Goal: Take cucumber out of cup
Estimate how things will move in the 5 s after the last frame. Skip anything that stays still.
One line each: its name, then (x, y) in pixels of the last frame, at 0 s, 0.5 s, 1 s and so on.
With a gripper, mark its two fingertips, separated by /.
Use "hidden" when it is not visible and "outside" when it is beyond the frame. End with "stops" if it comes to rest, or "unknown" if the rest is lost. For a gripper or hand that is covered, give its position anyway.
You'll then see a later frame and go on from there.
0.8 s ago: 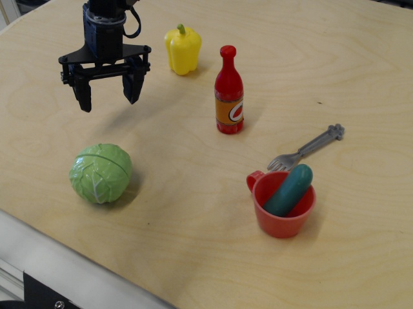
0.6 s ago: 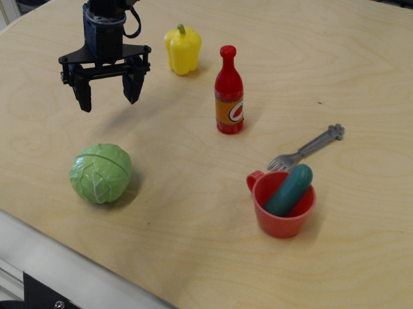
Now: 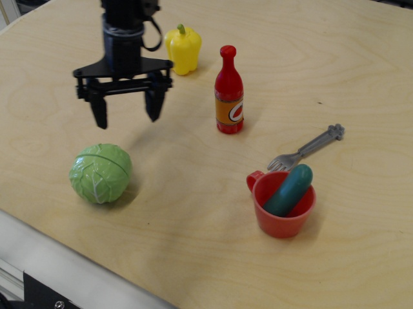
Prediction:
green cucumber: (288, 192) (288, 192) (288, 192) (288, 192) (286, 188) (281, 179) (276, 170) (266, 154) (199, 120) (142, 94) (133, 100)
black robot gripper: (103, 127)/(154, 120) (143, 136)/(200, 134) (187, 148)/(246, 153) (232, 160)/(292, 173) (260, 165)/(317, 180) (261, 159)/(310, 171) (263, 153)/(303, 162) (259, 140)/(291, 145) (189, 108)/(219, 107) (132, 83)/(158, 80) (124, 89)/(147, 86)

